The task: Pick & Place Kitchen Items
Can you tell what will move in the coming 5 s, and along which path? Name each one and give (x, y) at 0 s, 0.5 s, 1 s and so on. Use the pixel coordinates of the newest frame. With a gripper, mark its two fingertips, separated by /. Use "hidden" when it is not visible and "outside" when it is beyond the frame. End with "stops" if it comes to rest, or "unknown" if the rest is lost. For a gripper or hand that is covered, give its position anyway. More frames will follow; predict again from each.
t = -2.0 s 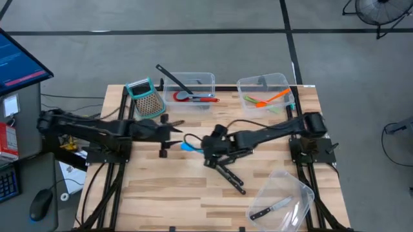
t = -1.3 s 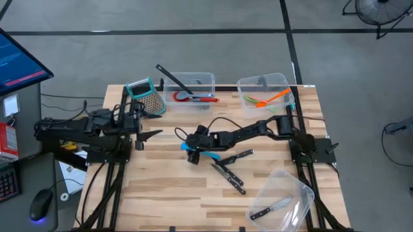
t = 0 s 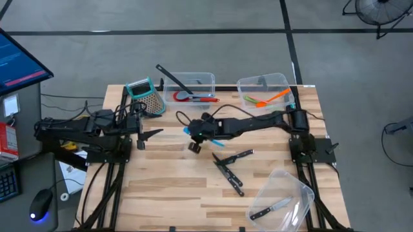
blue plastic spoon: (203, 137) (241, 101) (268, 91) (268, 95) (266, 93) (258, 97) stops
robot's left gripper: (162, 116)/(163, 128) (162, 116)/(163, 128) (161, 113)/(163, 125) (161, 113)/(163, 124) (165, 115)/(167, 126) (167, 115)/(169, 127) (179, 123)/(181, 134) (206, 135)/(207, 146) (229, 142)/(230, 152) (236, 148)/(237, 158) (236, 153)/(237, 162)
robot's right gripper: (190, 134)/(191, 132) (227, 93)/(229, 91) (254, 88)/(255, 86) (259, 94)/(259, 94) (258, 92)/(258, 91) (255, 93)/(258, 88) (246, 99)/(249, 90) (253, 115)/(256, 106) (252, 125)/(254, 117) (249, 128)/(251, 121) (249, 129)/(251, 122)

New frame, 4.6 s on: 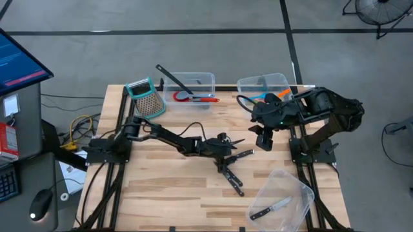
wide dark-bladed knife: (234, 157) (234, 154) (233, 151) (231, 149) (218, 141) (196, 123) (186, 122) (184, 122) (186, 122) (189, 121) (208, 126)
robot's left gripper: (236, 149)/(237, 159) (235, 152)/(236, 161) (230, 148)/(230, 153) (229, 146)/(230, 150) (216, 138)/(217, 143) (193, 120)/(195, 126) (183, 118)/(184, 123) (185, 117)/(185, 123) (187, 118)/(187, 123) (190, 119)/(190, 125) (189, 115)/(190, 127)
robot's right gripper: (249, 128)/(251, 121) (249, 131)/(250, 123) (249, 135)/(251, 128) (251, 141)/(253, 133) (256, 144)/(258, 136) (246, 143)/(251, 136) (211, 138)/(219, 125) (196, 127)/(201, 114) (184, 123)/(189, 110) (185, 120)/(186, 115) (188, 113)/(190, 109)

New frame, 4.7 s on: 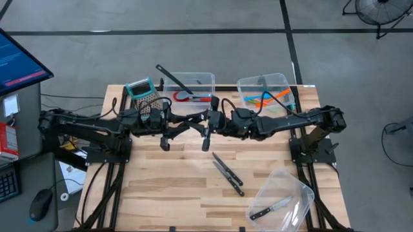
wide dark-bladed knife: (190, 121) (221, 129) (250, 156) (271, 200) (273, 208) (276, 212) (279, 213) stops
robot's left gripper: (190, 119)/(190, 125) (189, 114)/(190, 131) (186, 118)/(186, 133) (186, 120)/(186, 132) (189, 122)/(190, 134) (194, 125)/(195, 138) (198, 135)/(195, 150) (219, 156)/(212, 169) (232, 168)/(224, 180) (240, 173)/(233, 184) (240, 173)/(233, 184)
robot's right gripper: (185, 119)/(186, 115) (196, 110)/(198, 106) (248, 148)/(250, 144) (264, 183)/(267, 180) (265, 195)/(269, 193) (265, 195)/(270, 192) (262, 194)/(270, 188) (260, 189)/(267, 182) stops

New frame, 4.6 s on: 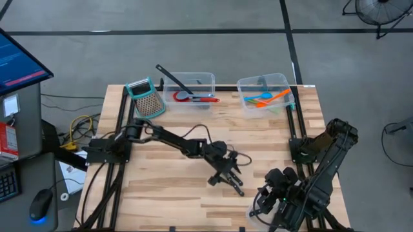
slim black-handled knife: (228, 169) (228, 167) (228, 165) (227, 150) (226, 137) stops
slim black-handled knife: (229, 179) (230, 175) (230, 171) (227, 158) (223, 146) (223, 148) (223, 148) (222, 148) (225, 149) (231, 152) (237, 155)
robot's left gripper: (240, 177)/(232, 187) (239, 174)/(233, 185) (236, 167)/(230, 178) (227, 140)/(226, 151) (217, 133)/(217, 144) (185, 132)/(183, 143) (159, 128)/(157, 137) (161, 136)/(160, 140) (165, 143)/(165, 143) stops
robot's right gripper: (258, 188)/(265, 181) (258, 188)/(264, 182) (258, 188)/(264, 182) (256, 186)/(262, 179) (244, 161)/(250, 154) (229, 140)/(230, 132) (224, 141)/(223, 135) (226, 148)/(225, 142) (228, 146)/(227, 144) (224, 144)/(224, 143) (227, 143)/(227, 142)

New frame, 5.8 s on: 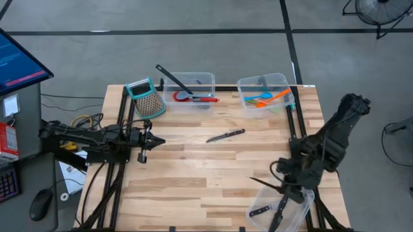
slim black-handled knife: (277, 188) (284, 191) (292, 195) (294, 197) (288, 197) (282, 198) (275, 199) (268, 201) stops
robot's right gripper: (280, 192)/(280, 190) (320, 203)/(320, 201) (310, 203)/(310, 202) (293, 197)/(293, 196) (287, 199)/(287, 197) (285, 199)/(284, 195) (285, 200)/(284, 194) (261, 184)/(262, 173) (230, 135)/(230, 125) (226, 136)/(226, 127) (231, 137)/(231, 128)

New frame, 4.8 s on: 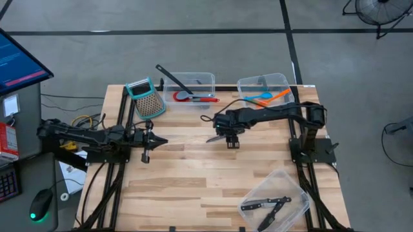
slim black-handled knife: (226, 136) (226, 136) (226, 137) (223, 141) (227, 137) (252, 160) (280, 184) (294, 198) (289, 200) (283, 197) (278, 194)
robot's right gripper: (229, 137)/(228, 128) (230, 139)/(229, 130) (231, 139)/(231, 137) (228, 141)/(228, 140) (230, 139)/(230, 138) (252, 158)/(252, 156) (282, 189)/(282, 187) (301, 202)/(302, 200) (294, 203)/(294, 202) (291, 199)/(291, 197) (286, 196)/(287, 193)

